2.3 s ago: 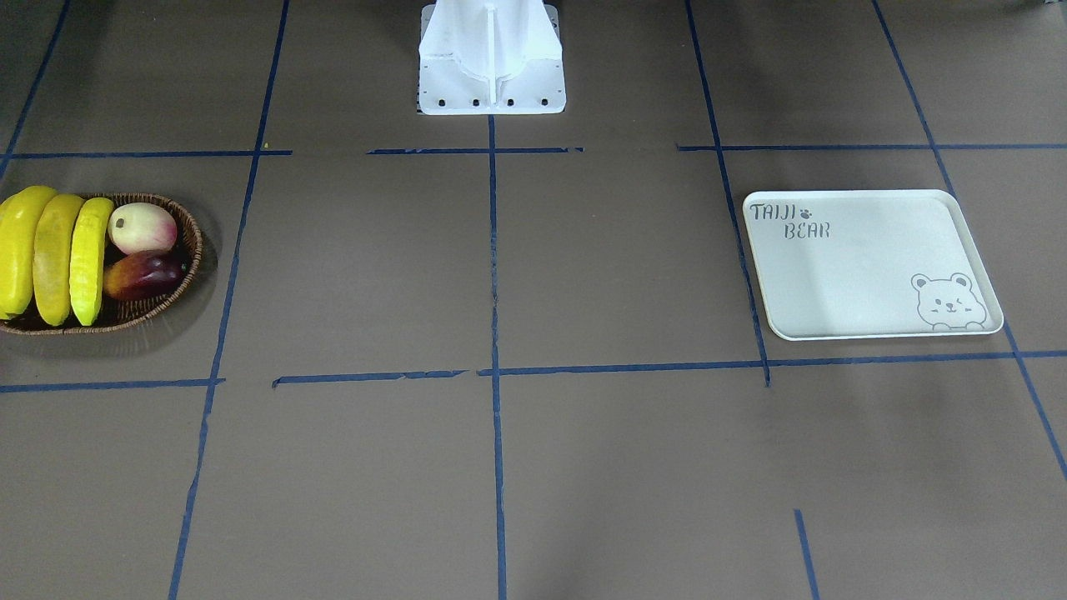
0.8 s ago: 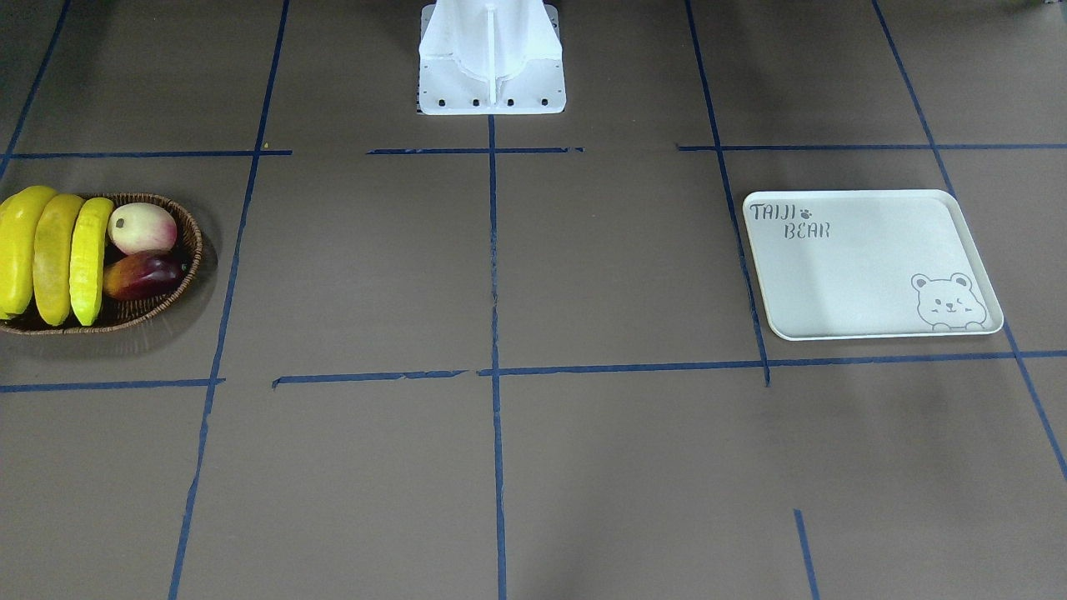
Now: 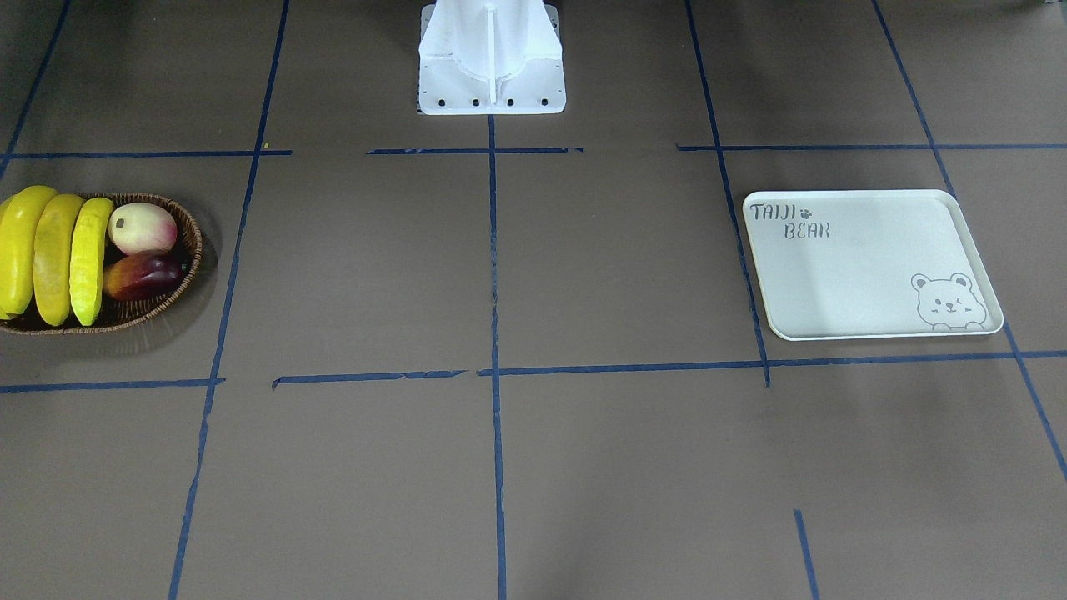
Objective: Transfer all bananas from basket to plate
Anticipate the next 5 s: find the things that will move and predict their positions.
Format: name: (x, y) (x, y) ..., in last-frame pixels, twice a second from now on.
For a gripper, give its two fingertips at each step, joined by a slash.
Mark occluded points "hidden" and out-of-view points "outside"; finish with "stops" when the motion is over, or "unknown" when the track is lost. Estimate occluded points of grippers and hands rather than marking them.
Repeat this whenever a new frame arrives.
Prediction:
yellow banana: (17, 248) (17, 248) (17, 248) (17, 248) (17, 248) (17, 248) (16, 249) (12, 252) (8, 250) (5, 235) (2, 219)
robot's right gripper: outside outside outside (25, 214)/outside (34, 219)/outside (40, 214)/outside (47, 209)/outside (42, 212)/(4, 218) (36, 214)/(7, 219) (24, 211)/outside outside

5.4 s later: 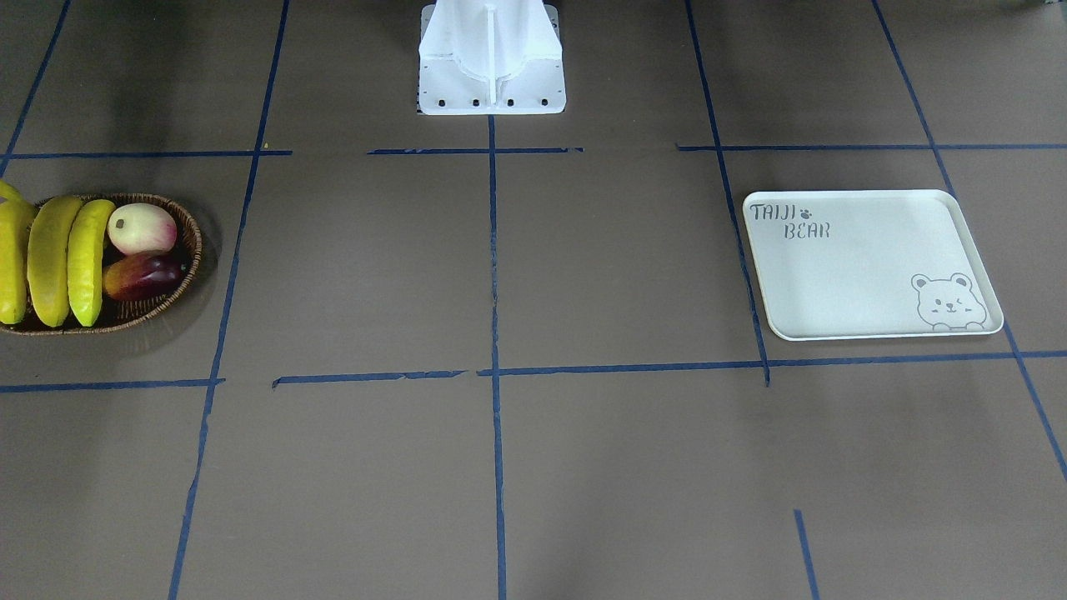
yellow banana: (0, 208) (152, 199) (303, 190) (455, 181) (481, 173) (494, 165) (505, 161) (515, 165) (588, 190) (688, 219) (783, 226)
robot's left gripper: outside outside/(1064, 245) (845, 273)/(808, 277) (647, 245)/(616, 257) (561, 206)/(526, 213) (520, 183)/(483, 185) (505, 182)/(481, 182) (518, 194)/(504, 194) (563, 216)/(550, 217) (731, 256)/(720, 260) (898, 254)/(885, 258)
robot's right gripper: outside (160, 196)/(136, 204) (361, 173)/(338, 182) (479, 134)/(456, 147) (505, 119)/(483, 134) (514, 108)/(492, 124) (516, 104)/(494, 121) (522, 95)/(486, 122) (524, 72)/(472, 113) (477, 101)/(423, 137) (363, 170)/(301, 194)

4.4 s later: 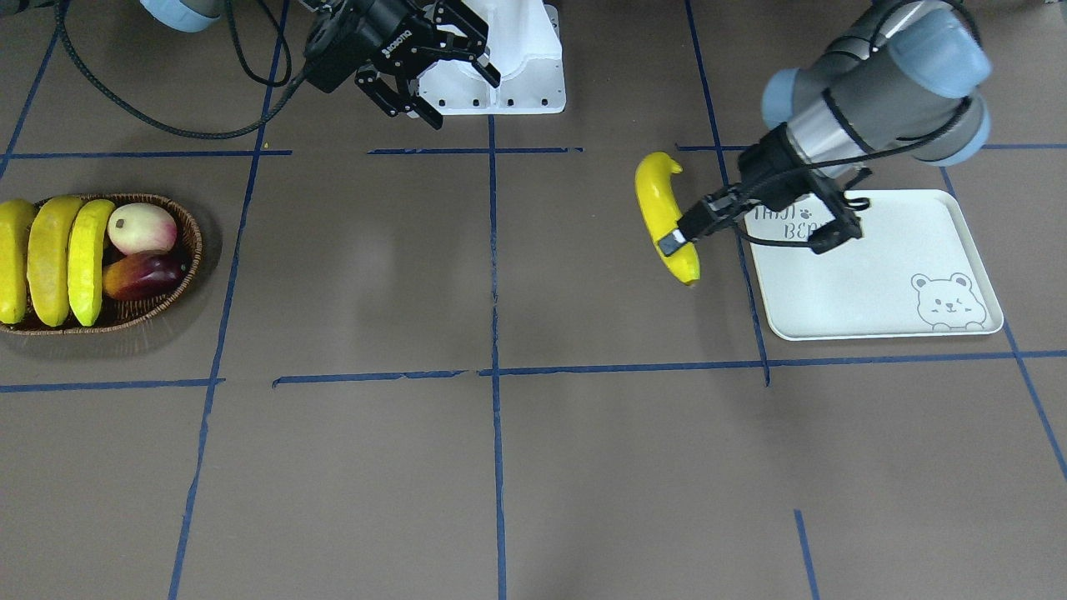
yellow banana: (664, 217) (758, 224) (853, 231) (930, 239) (928, 252) stops
robot's left gripper: (673, 247)/(661, 251) (868, 257)/(856, 260) (937, 258)/(922, 263) (943, 263)/(928, 268) (947, 264)/(930, 269) (967, 258)/(922, 268) stops
robot's right gripper: (497, 84)/(444, 123) (391, 157)/(332, 183) (308, 195)/(242, 216) (296, 199)/(230, 221) (295, 202)/(229, 223) (287, 202)/(222, 222) (178, 184)/(112, 205) (95, 186)/(25, 198) (80, 206)/(6, 209) (90, 211)/(26, 214) (91, 214)/(34, 216)

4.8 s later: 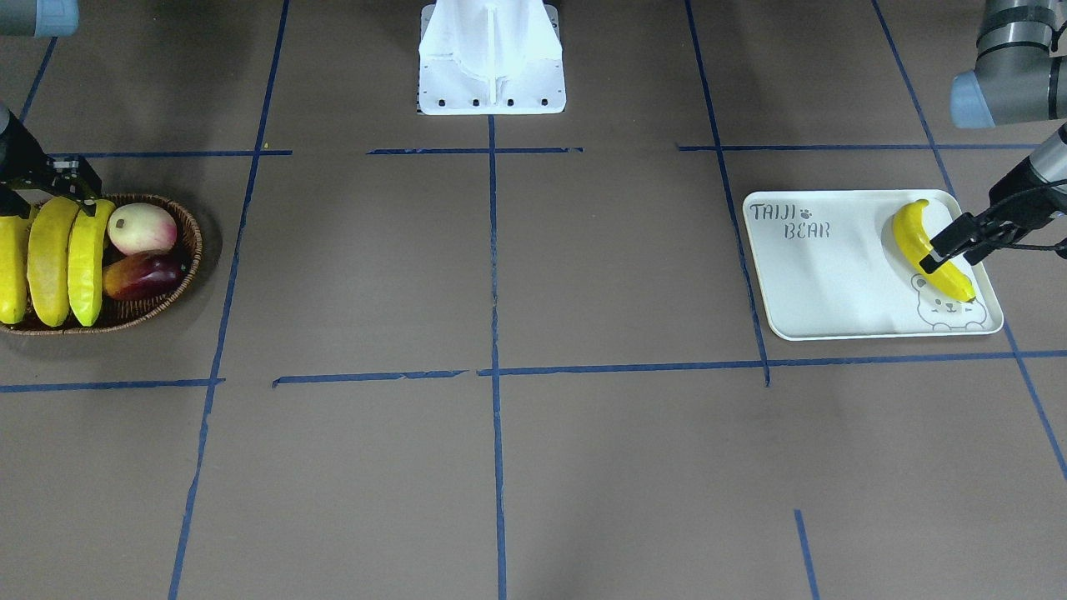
darker yellow banana: (50, 258) (40, 259) (29, 260) (21, 240) (79, 206) (259, 191) (439, 175) (483, 167) (492, 161) (502, 164) (523, 174)
robot's left gripper: (965, 263)/(923, 270) (964, 263)/(923, 270) (964, 263)/(923, 270) (965, 263)/(924, 269) (950, 271)/(910, 278) (807, 279)/(777, 289) (608, 217)/(578, 223) (526, 184)/(490, 183) (504, 180)/(471, 179) (496, 190)/(482, 188) (521, 205)/(508, 204)
robot's right gripper: (92, 213)/(33, 216) (85, 216)/(34, 218) (65, 219)/(36, 220) (12, 196)/outside (94, 164)/(66, 169) (328, 161)/(306, 170) (477, 122)/(457, 135) (499, 110)/(479, 124) (503, 106)/(483, 121) (505, 102)/(482, 119) (510, 84)/(461, 122)

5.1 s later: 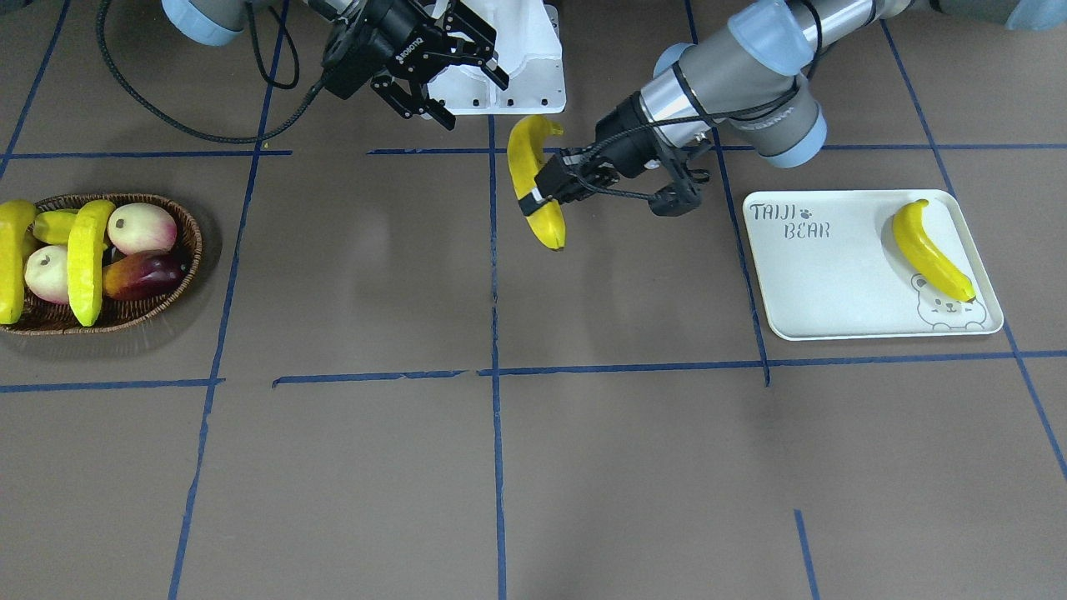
darker yellow banana: (535, 180) (707, 198) (874, 216) (878, 237) (883, 258) (886, 269) stops
robot's left gripper: (536, 212)/(523, 212) (740, 253)/(728, 254) (876, 240)/(861, 242) (893, 243)/(878, 247) (903, 276)/(885, 278) (926, 276)/(877, 282) (922, 267)/(875, 274) (891, 272)/(849, 283) stops
robot's right gripper: (507, 86)/(457, 124) (418, 150)/(360, 176) (292, 206)/(225, 227) (206, 218)/(135, 239) (184, 217)/(113, 238) (170, 217)/(99, 237) (66, 217)/outside (3, 222)/outside (36, 228)/outside (35, 231)/outside (2, 213)/outside

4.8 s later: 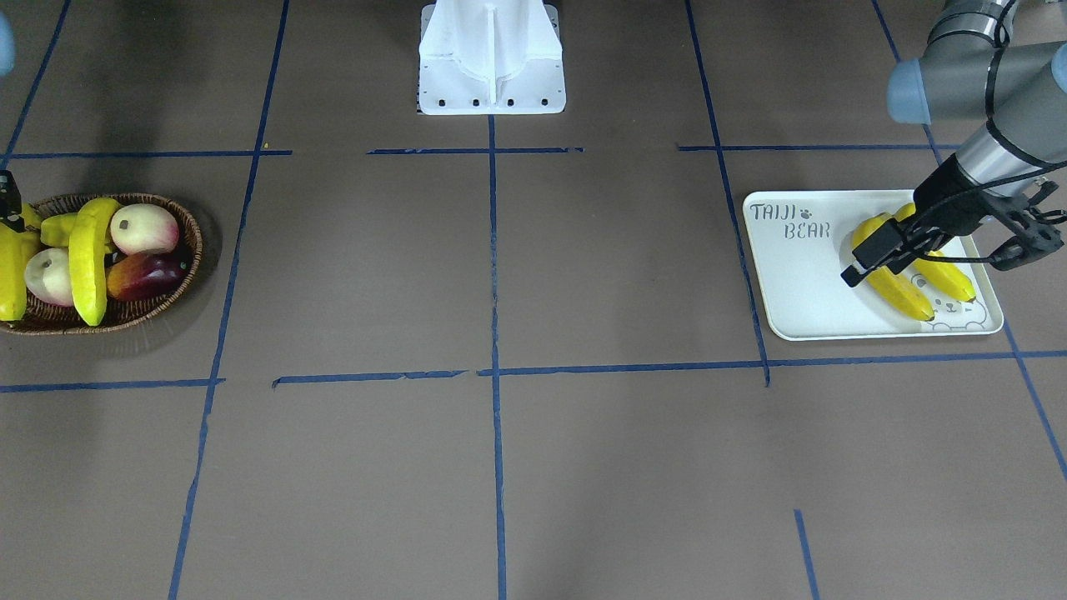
curved yellow banana: (12, 260) (16, 226) (68, 197) (230, 177) (391, 157) (475, 145) (477, 143) (480, 140) (581, 176) (697, 208) (822, 222)
robot's left gripper: (887, 272)/(845, 283) (888, 272)/(847, 283) (806, 266)/(768, 279) (660, 221)/(624, 233) (559, 174)/(515, 171) (508, 163)/(462, 154) (484, 162)/(457, 155) (479, 161)/(461, 155) (547, 206)/(530, 206) (738, 231)/(721, 236) (839, 253)/(821, 260)
robot's right gripper: (22, 229)/outside outside (143, 171)/(118, 182) (388, 158)/(365, 169) (467, 116)/(447, 131) (487, 98)/(467, 114) (488, 98)/(468, 114) (498, 85)/(456, 119) (473, 77)/(416, 117) (342, 136)/(281, 160) (224, 188)/(158, 203)

